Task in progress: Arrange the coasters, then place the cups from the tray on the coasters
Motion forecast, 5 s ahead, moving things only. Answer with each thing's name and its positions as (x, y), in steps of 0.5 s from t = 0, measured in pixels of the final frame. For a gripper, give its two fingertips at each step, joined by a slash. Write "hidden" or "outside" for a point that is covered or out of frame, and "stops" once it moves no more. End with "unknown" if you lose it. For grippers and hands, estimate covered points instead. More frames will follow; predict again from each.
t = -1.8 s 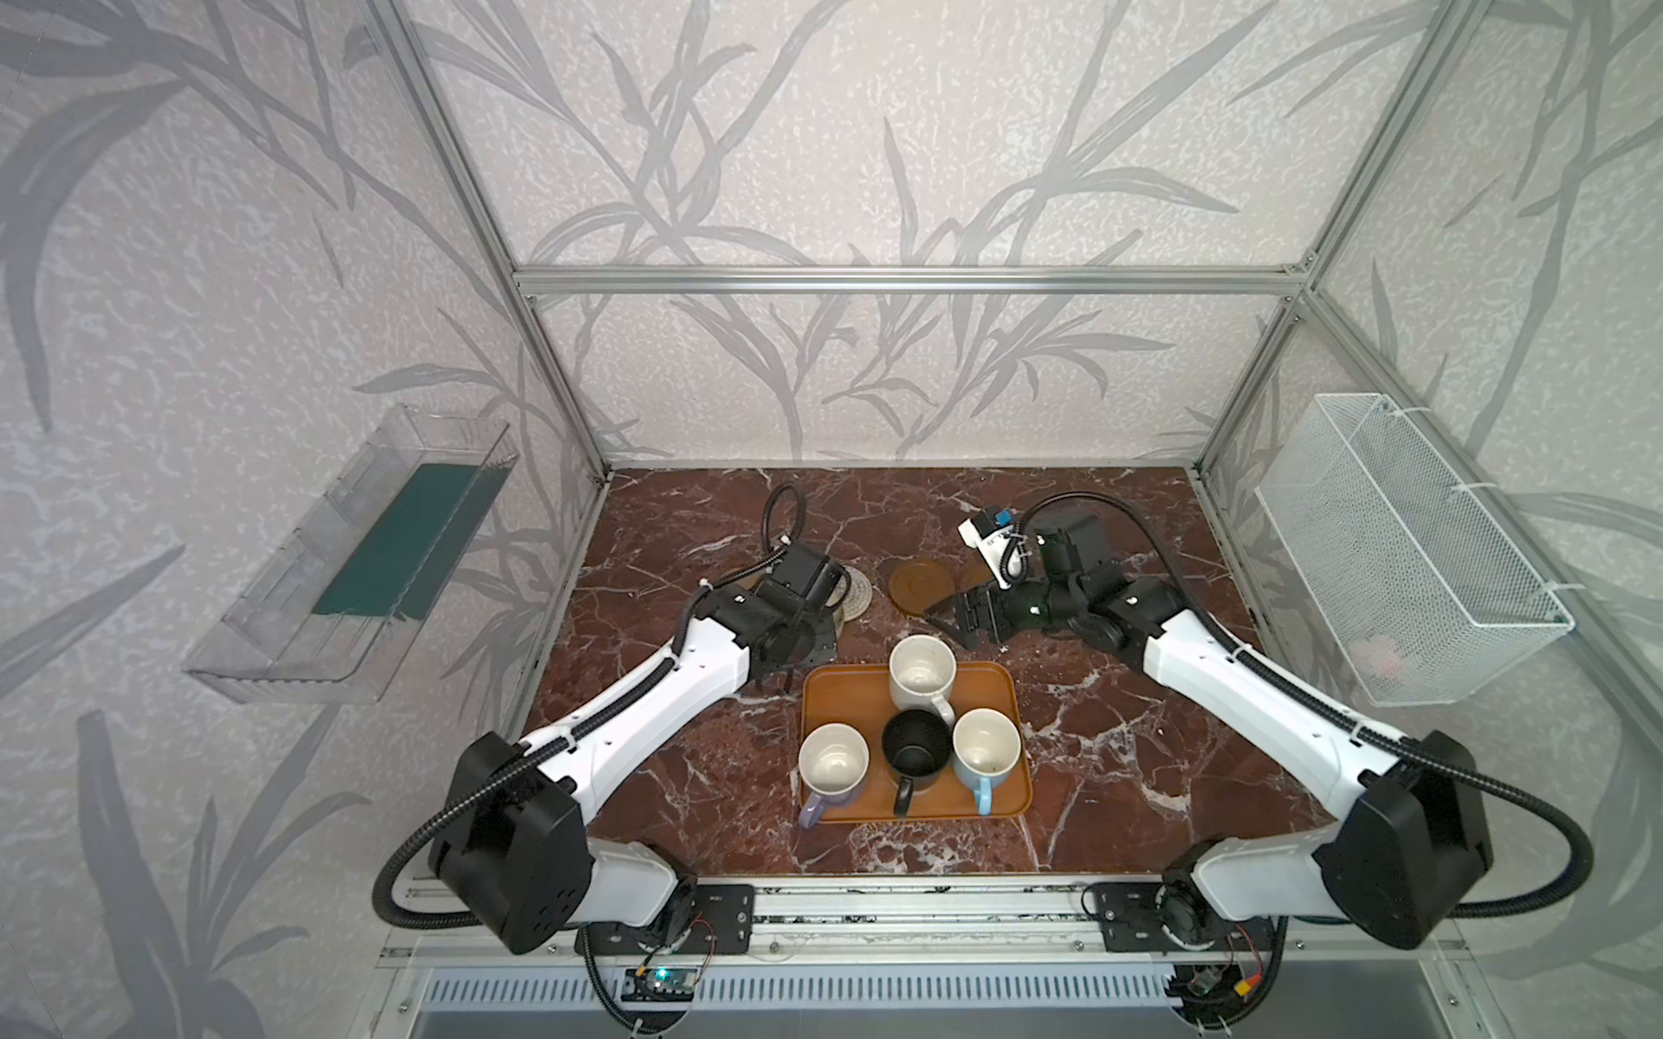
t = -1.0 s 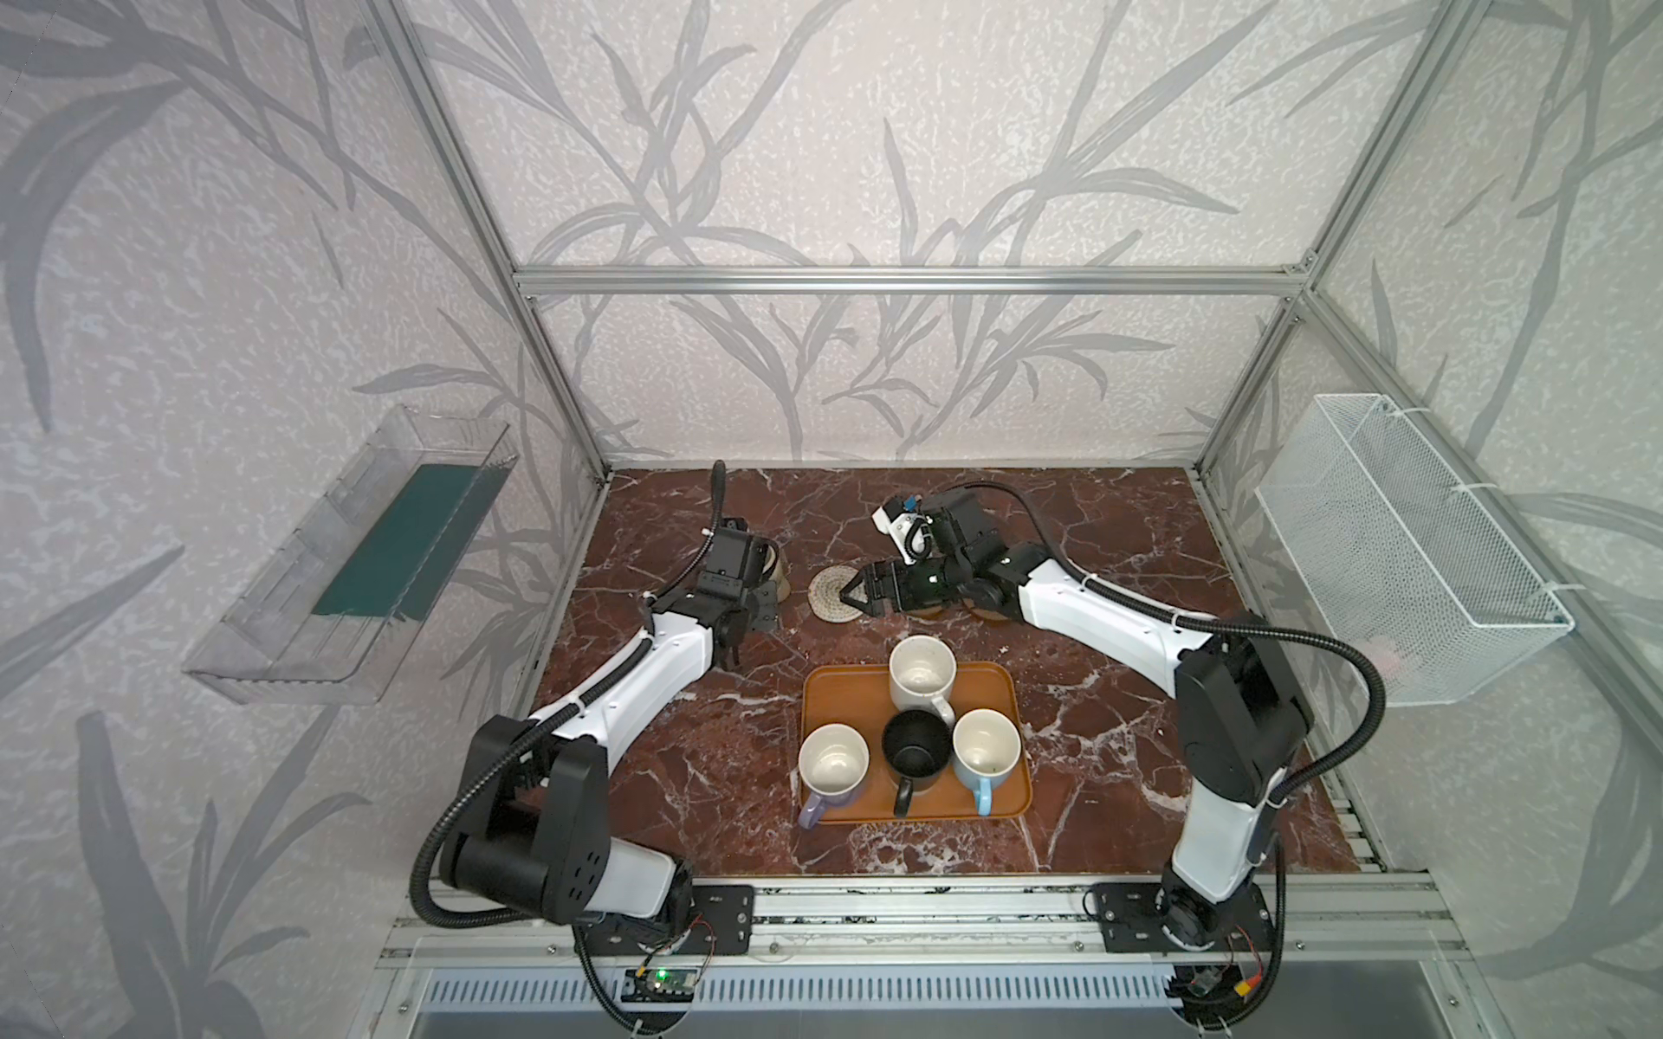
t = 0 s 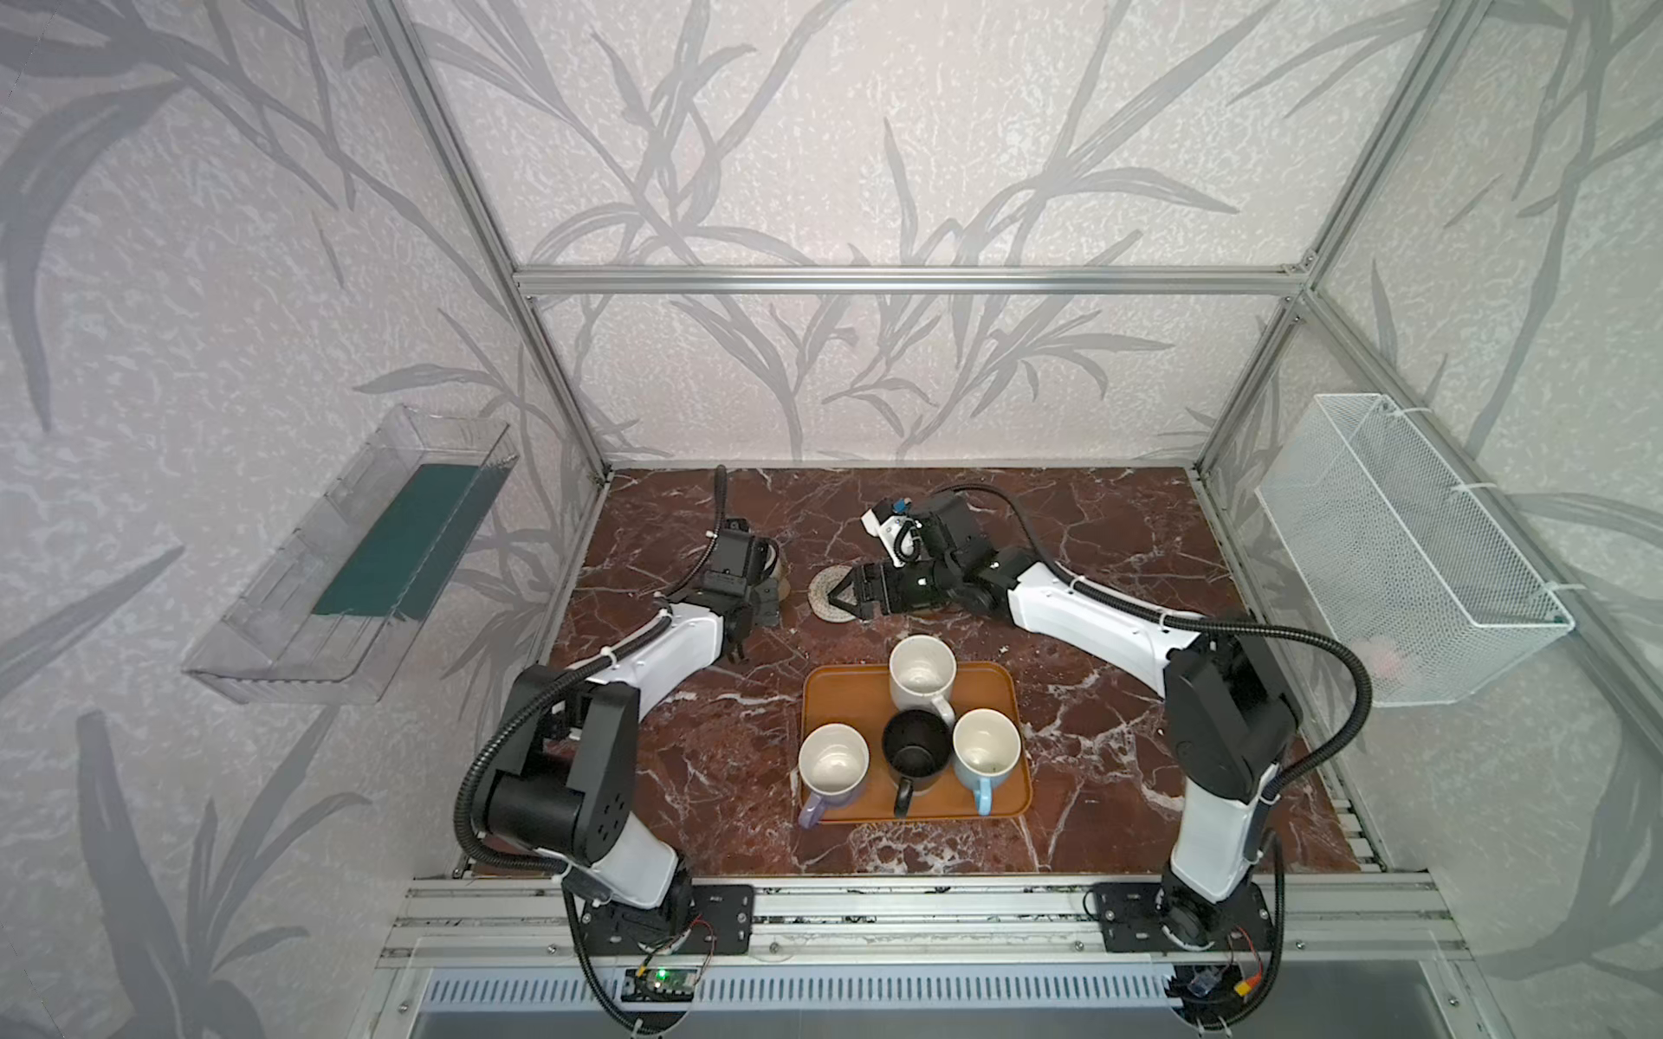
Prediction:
robot's left gripper: (740, 596)/(751, 595) (741, 598)/(752, 597) (734, 615)/(750, 613) (729, 613)/(759, 609) (706, 604)/(770, 588) (732, 594)/(793, 572) (820, 652)/(873, 631) (833, 658)/(884, 636) stops
robot's right gripper: (830, 598)/(869, 594) (829, 599)/(867, 594) (828, 599)/(867, 595) (827, 602)/(867, 597) (839, 603)/(893, 585) (917, 625)/(961, 605) (947, 678)/(970, 665) (938, 710)/(958, 699) stops

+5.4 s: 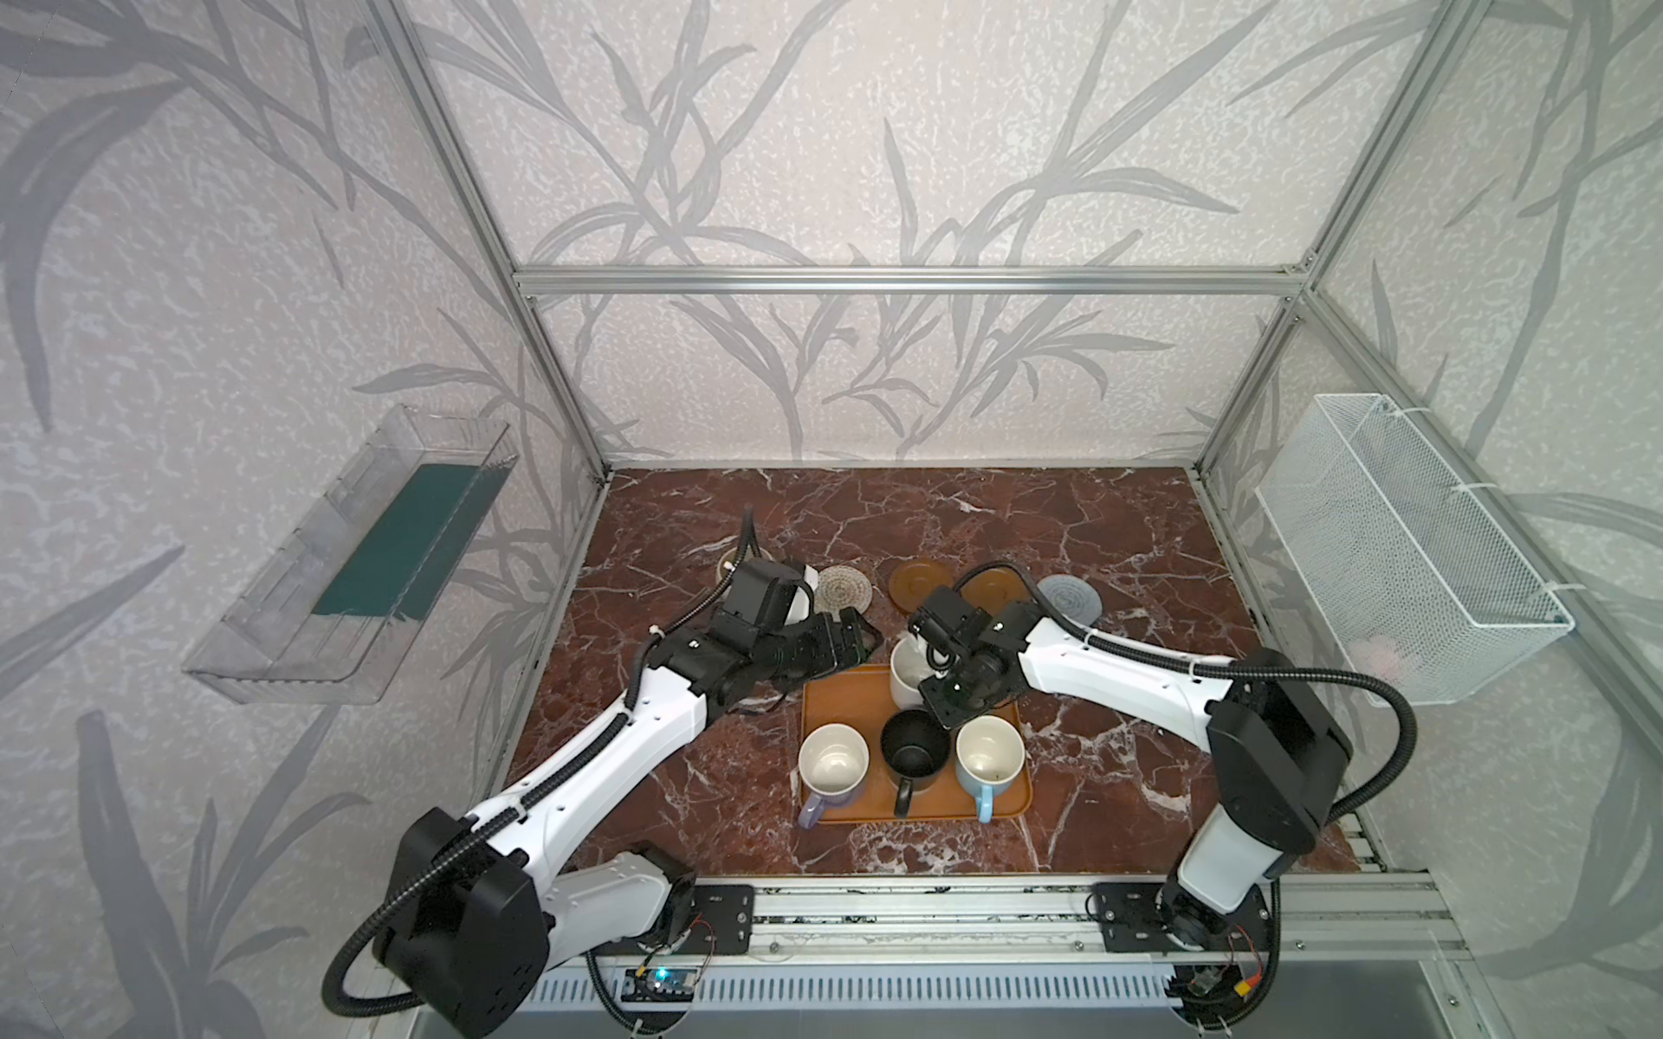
white mug: (922, 675) (922, 665) (922, 654) (922, 626) (916, 590) (893, 575) (862, 571) (837, 569) stops
robot's left gripper: (830, 661)/(882, 640) (829, 661)/(882, 640) (827, 659)/(880, 636) (829, 638)/(877, 607) (827, 608)/(874, 578) (790, 592)/(833, 556) (773, 592)/(814, 554) (753, 584)/(793, 544) (758, 593)/(797, 552) (759, 606)/(798, 565) (759, 612)/(797, 570)
robot's right gripper: (937, 716)/(949, 710) (936, 709)/(947, 703) (938, 697)/(949, 691) (936, 662)/(948, 656) (934, 626)/(947, 621) (908, 606)/(921, 602) (870, 600)/(882, 595) (843, 593)/(855, 589) (841, 594)/(853, 591) (839, 597)/(851, 595) (831, 603)/(843, 601)

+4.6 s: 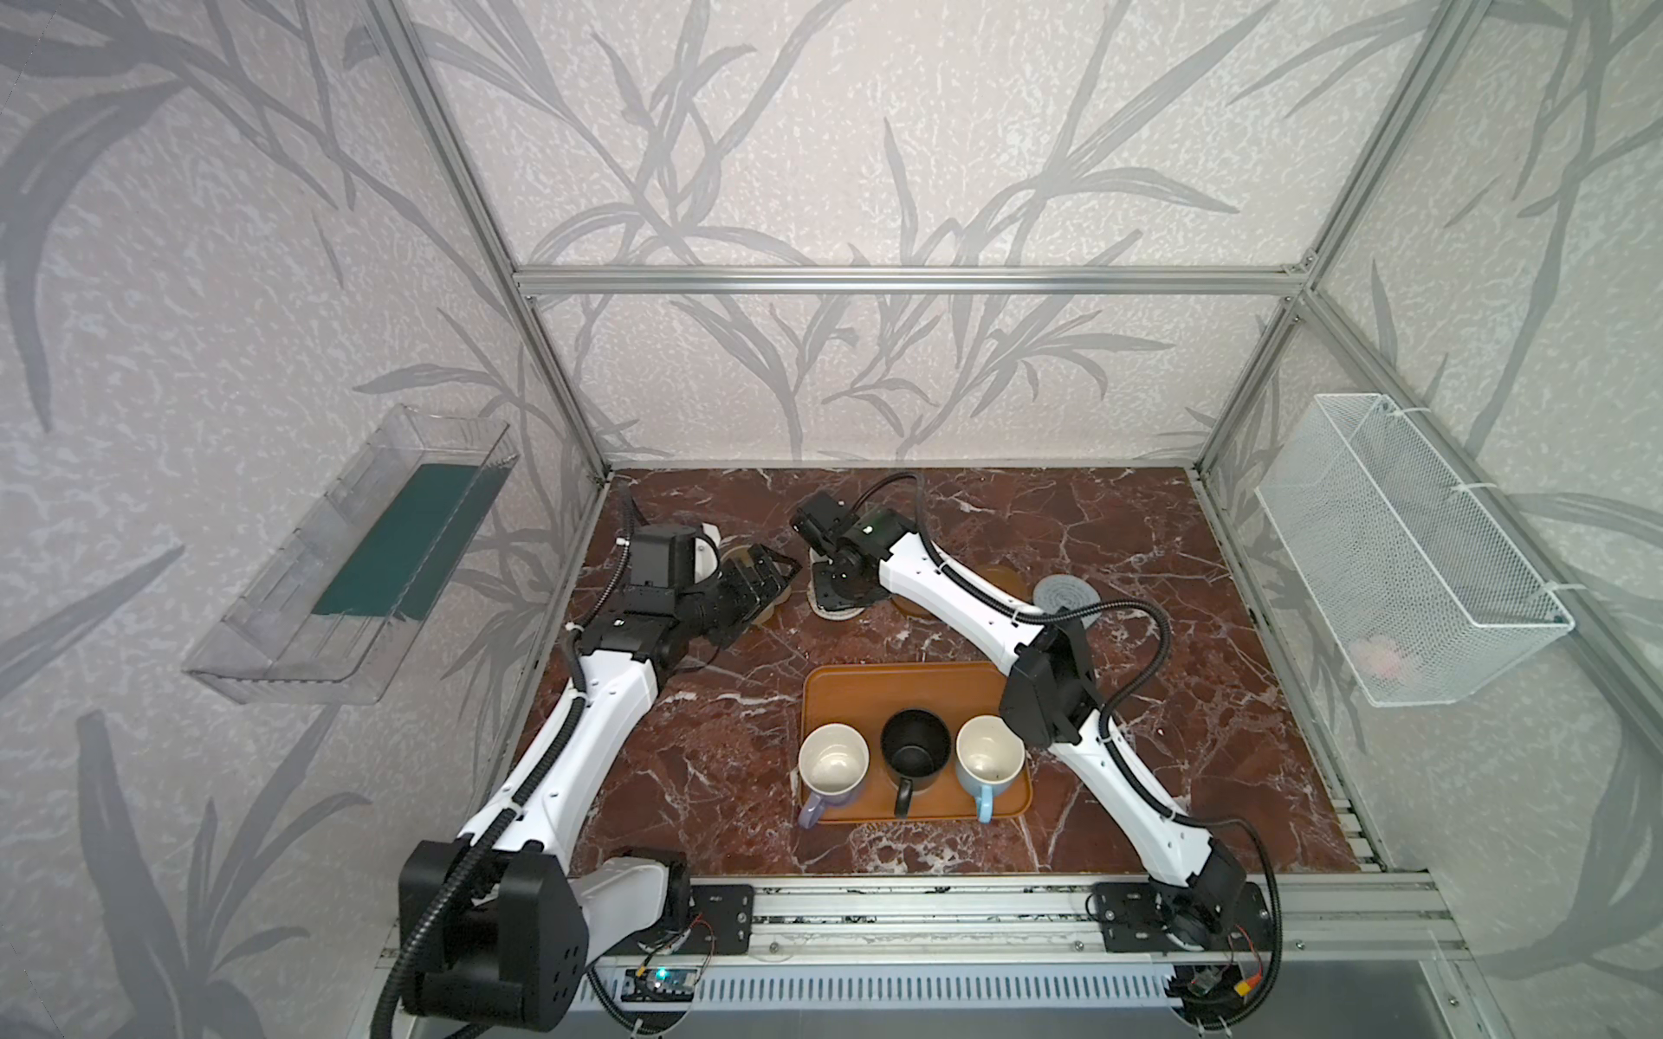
robot's left gripper: (759, 607)/(797, 565) (758, 611)/(797, 569) (756, 616)/(795, 574) (750, 621)/(790, 579) (756, 661)/(808, 626) (774, 709)/(839, 691) (780, 767)/(848, 757) (780, 796)/(846, 790) (788, 802)/(847, 803) (799, 800)/(840, 802) (805, 800)/(831, 802)
robot's right gripper: (836, 597)/(849, 596) (830, 605)/(843, 603) (826, 617)/(852, 613) (819, 609)/(844, 606) (825, 604)/(866, 597) (869, 596)/(930, 570) (923, 661)/(972, 624) (924, 680)/(969, 640) (924, 703)/(963, 663) stops

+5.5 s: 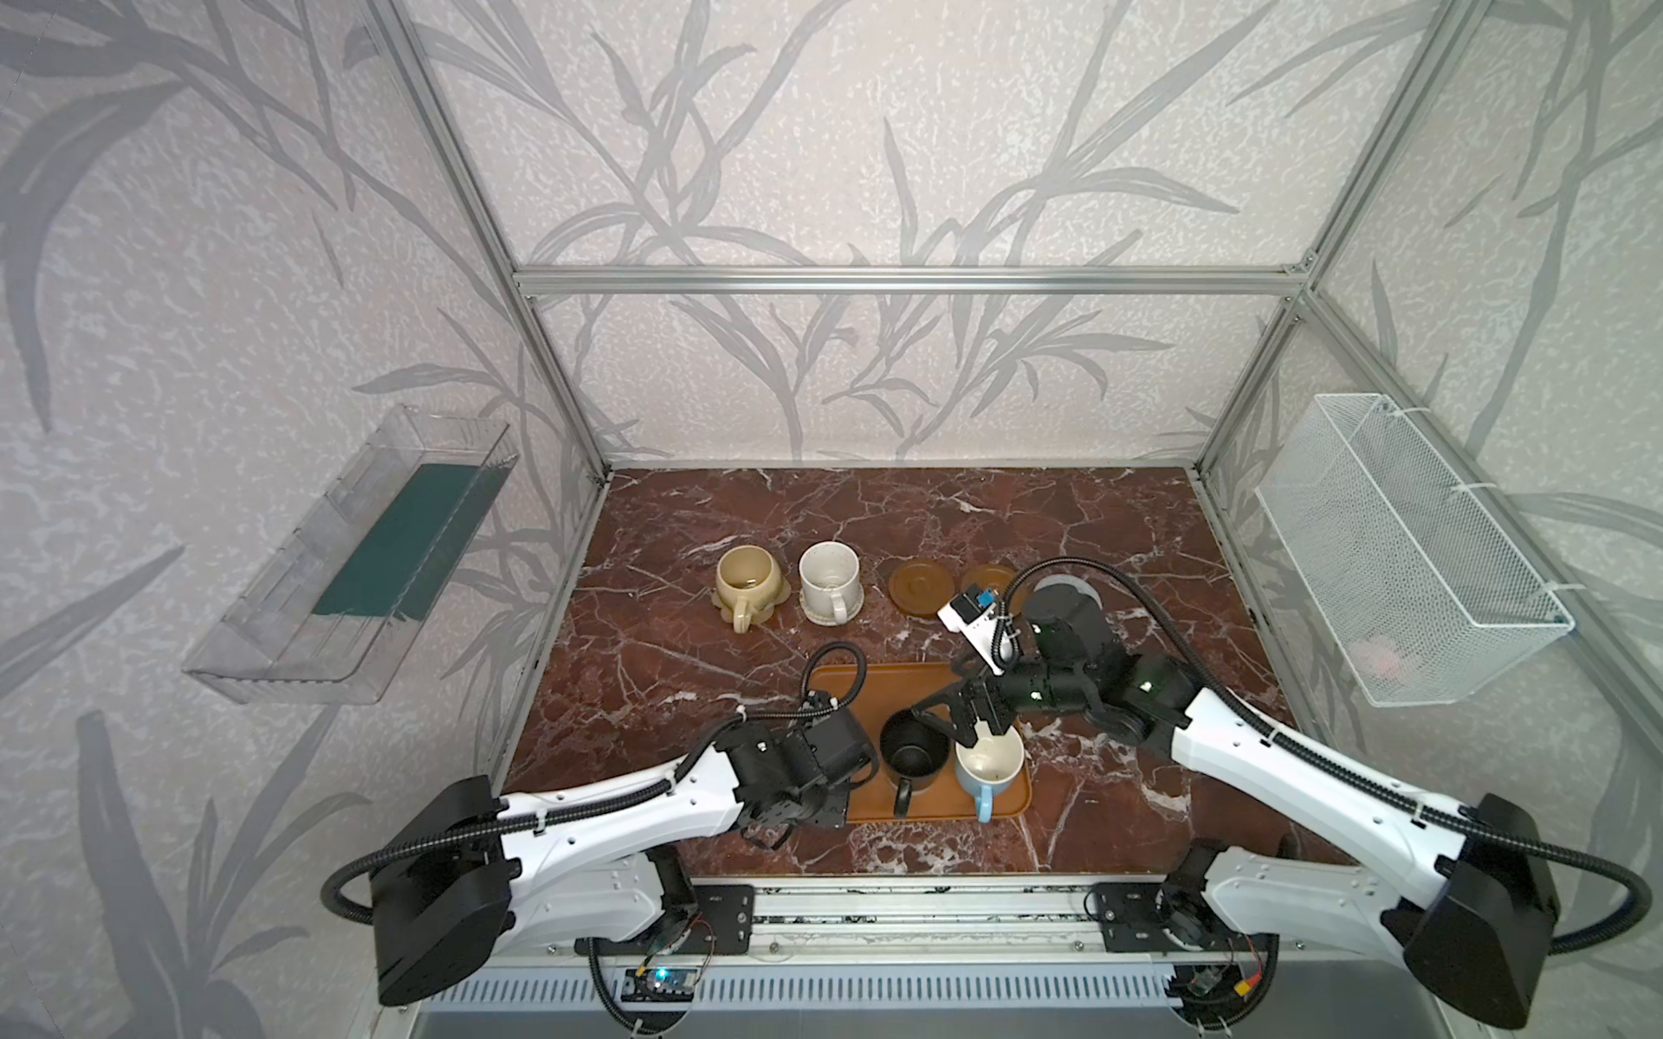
robot's left gripper: (816, 796)/(827, 797) (815, 786)/(826, 788) (819, 756)/(830, 758) (840, 701)/(851, 703) (867, 642)/(878, 644) (899, 610)/(909, 611) (911, 594)/(921, 595) (913, 595)/(922, 596) (917, 598)/(925, 599) stops
robot's right gripper: (913, 714)/(949, 673) (913, 720)/(949, 681) (916, 719)/(953, 682) (917, 691)/(960, 659) (951, 634)/(999, 623) (968, 608)/(1014, 608) (978, 595)/(1023, 600) (978, 596)/(1023, 604) stops

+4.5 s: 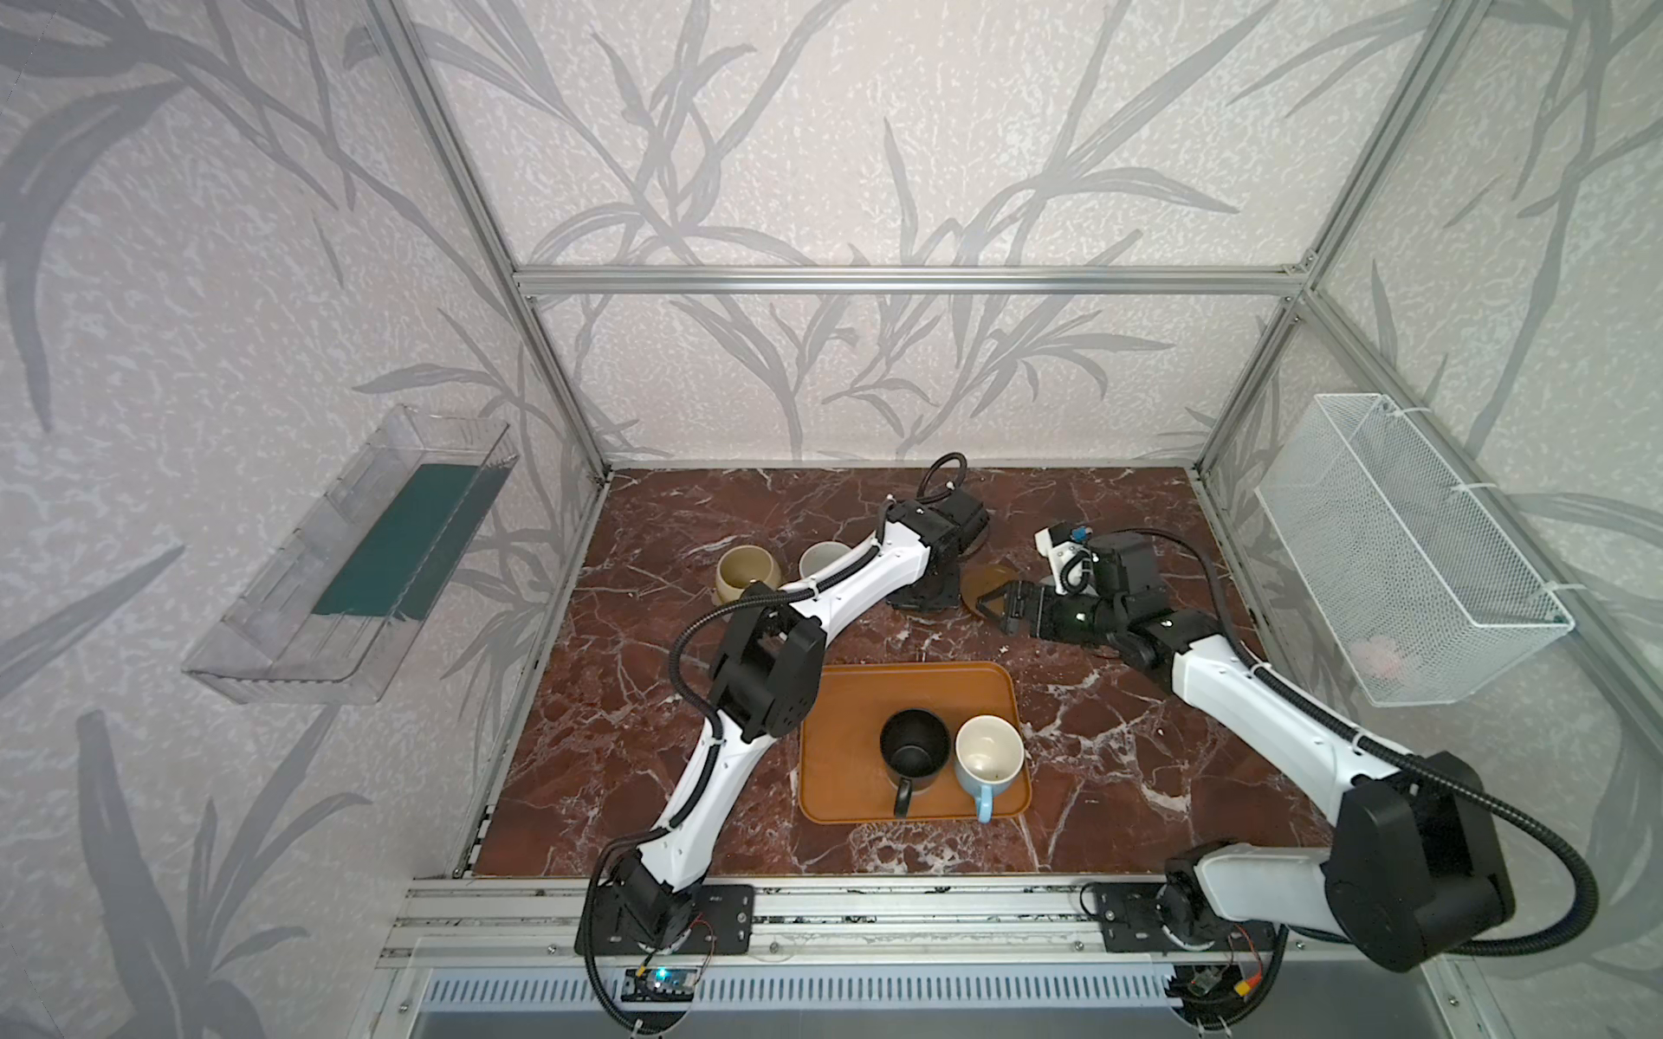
robot's left gripper: (918, 604)/(926, 604) (917, 608)/(925, 609) (918, 608)/(931, 608) (916, 610)/(941, 611) (905, 595)/(968, 589) (877, 602)/(945, 594) (821, 665)/(884, 651) (795, 711)/(855, 687) (778, 728)/(837, 698) stops
robot's right gripper: (978, 604)/(1023, 612) (978, 607)/(1023, 616) (979, 610)/(1023, 619) (977, 612)/(1021, 622) (988, 615)/(1034, 619) (983, 679)/(1034, 656) (954, 775)/(994, 734) (916, 825)/(943, 792) (886, 832)/(913, 801) (894, 810)/(914, 794) (901, 816)/(933, 792)

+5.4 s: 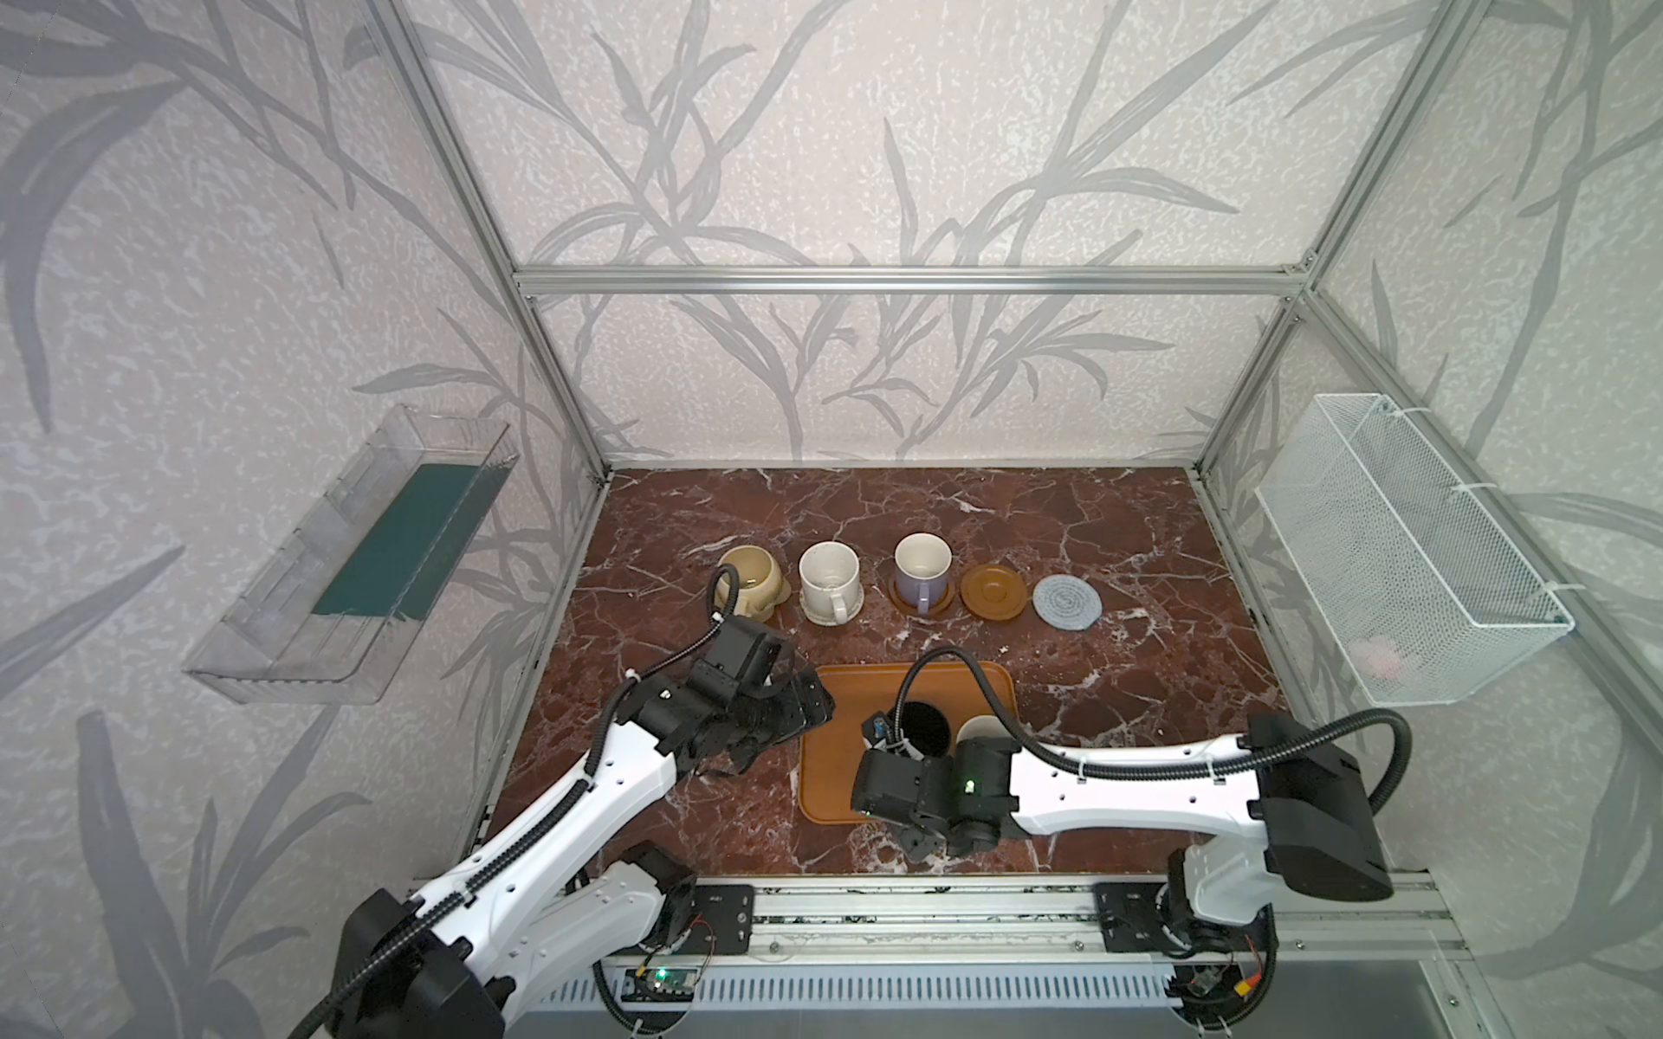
black mug: (915, 738) (912, 733) (901, 725) (895, 720) (883, 717) (883, 715) (890, 700) (926, 649) (1015, 591) (1021, 582) (1011, 567)
robot's left gripper: (776, 735)/(833, 704) (776, 735)/(832, 704) (776, 734)/(831, 703) (775, 733)/(830, 702) (772, 735)/(826, 703) (773, 724)/(824, 692) (787, 690)/(837, 658) (816, 618)/(862, 591) (849, 598)/(903, 572) (900, 580)/(956, 558) (914, 568)/(971, 545)
robot's right gripper: (898, 818)/(929, 794) (907, 799)/(926, 787) (909, 783)/(923, 774) (903, 774)/(921, 762) (902, 766)/(912, 759) (907, 766)/(916, 759) (907, 749)/(917, 741) (943, 686)/(953, 680) (1024, 630)/(1035, 628) (1024, 617)/(1035, 616) (1005, 590)/(1016, 590)

